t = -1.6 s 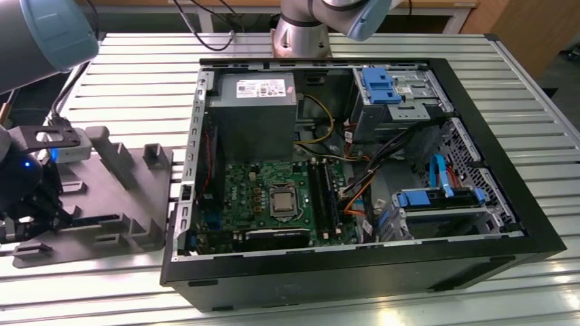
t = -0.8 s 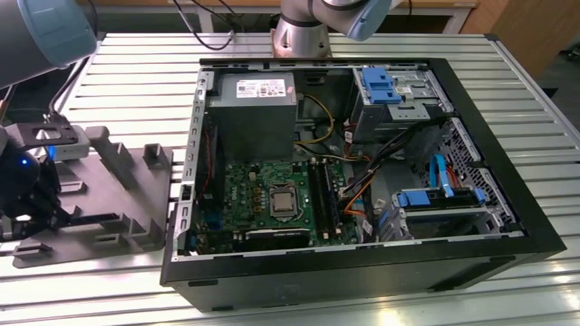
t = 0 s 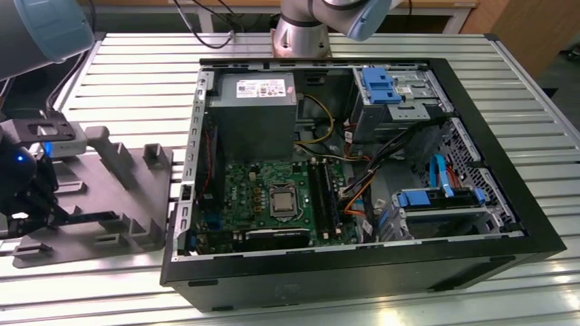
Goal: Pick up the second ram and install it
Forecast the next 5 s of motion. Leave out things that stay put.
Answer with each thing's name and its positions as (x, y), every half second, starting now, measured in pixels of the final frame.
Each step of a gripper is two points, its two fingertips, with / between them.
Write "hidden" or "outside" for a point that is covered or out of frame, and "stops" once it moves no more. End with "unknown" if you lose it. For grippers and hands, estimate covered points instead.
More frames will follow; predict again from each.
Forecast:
dark RAM stick: (74, 220) (73, 219) (72, 218) (71, 216) (69, 215) (68, 214) (67, 213) (66, 212) (64, 211) stops
gripper: (62, 223)/(62, 224) (60, 222)/(60, 223) (59, 221)/(58, 222) (57, 220)/(57, 221) (55, 219)/(55, 219) (54, 218)/(54, 219) (53, 217)/(52, 217) (51, 216)/(51, 216) (50, 215)/(49, 216) (48, 214)/(48, 215) (46, 212)/(45, 213)

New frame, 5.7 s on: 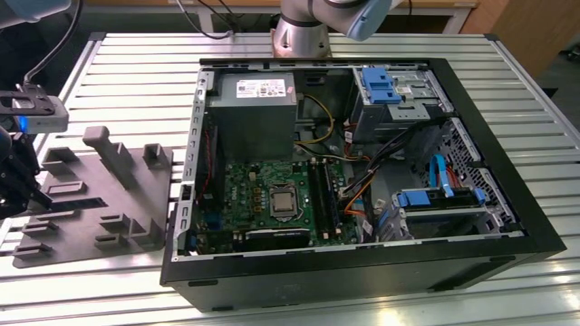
dark RAM stick: (60, 206) (59, 205) (57, 204) (56, 203) (55, 202) (54, 201) (52, 200) (51, 198) (50, 197) stops
gripper: (44, 211)/(44, 212) (43, 210)/(42, 211) (41, 209)/(41, 210) (40, 208)/(40, 209) (38, 207)/(38, 208) (37, 205)/(36, 206) (35, 204)/(34, 205) (33, 202)/(32, 203) (31, 201)/(30, 202) stops

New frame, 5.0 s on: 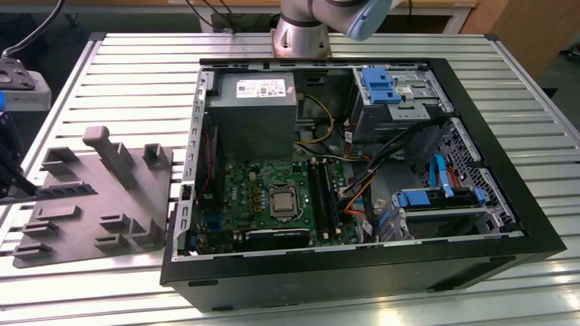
dark RAM stick: (47, 194) (46, 192) (44, 191) (43, 189) (42, 188) (41, 186) (40, 184) (38, 183) (37, 181) stops
gripper: (28, 198)/(28, 199) (27, 197)/(26, 198) (25, 195)/(25, 196) (23, 194)/(23, 194) (22, 192)/(22, 193) (21, 190)/(20, 191) (20, 189)/(19, 190) (18, 188)/(18, 189) (16, 186)/(16, 187) (15, 184)/(14, 185) (13, 183)/(12, 184)

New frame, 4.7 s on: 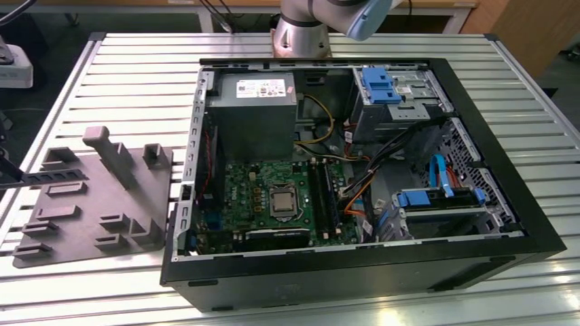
dark RAM stick: (34, 179) (33, 177) (32, 175) (30, 173) (28, 171) (26, 169) (25, 167) (23, 165) (22, 163) (20, 161) (18, 159)
gripper: (14, 184)/(14, 185) (12, 182)/(12, 183) (10, 180)/(10, 181) (8, 178)/(7, 179) (5, 176)/(5, 177) (3, 173)/(2, 175) (0, 171)/outside outside outside outside outside

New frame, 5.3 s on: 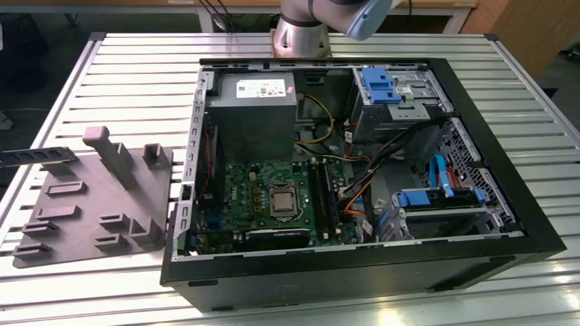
dark RAM stick: (16, 158) (15, 156) (13, 154) (10, 152) (8, 151) (6, 149) (4, 146) (3, 144) (2, 142) (1, 139) (0, 137)

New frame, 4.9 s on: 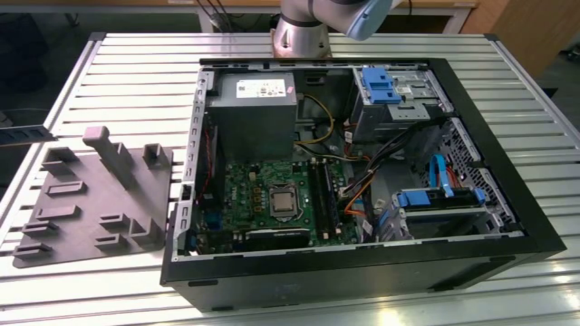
dark RAM stick: (0, 138) (0, 136) (0, 134) (0, 133) (0, 133) (0, 133) (1, 132) (5, 132) (10, 132) (14, 132) (16, 131)

